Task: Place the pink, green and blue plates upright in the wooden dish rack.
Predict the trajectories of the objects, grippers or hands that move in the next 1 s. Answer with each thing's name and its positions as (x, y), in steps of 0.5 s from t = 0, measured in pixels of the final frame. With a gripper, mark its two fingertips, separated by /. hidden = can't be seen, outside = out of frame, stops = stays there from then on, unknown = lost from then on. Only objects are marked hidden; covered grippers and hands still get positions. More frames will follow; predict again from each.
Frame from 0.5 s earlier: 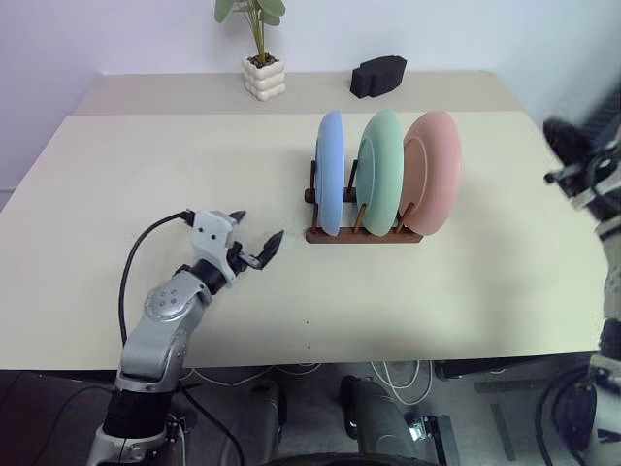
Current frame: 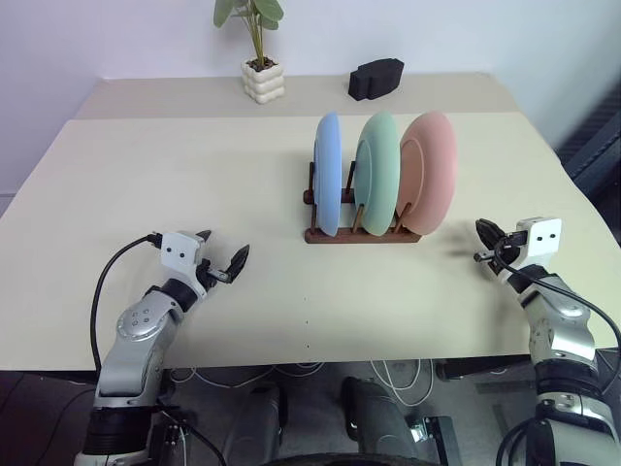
right gripper: (476, 222)/(480, 219) (464, 211)/(468, 208) (459, 209)/(463, 206)

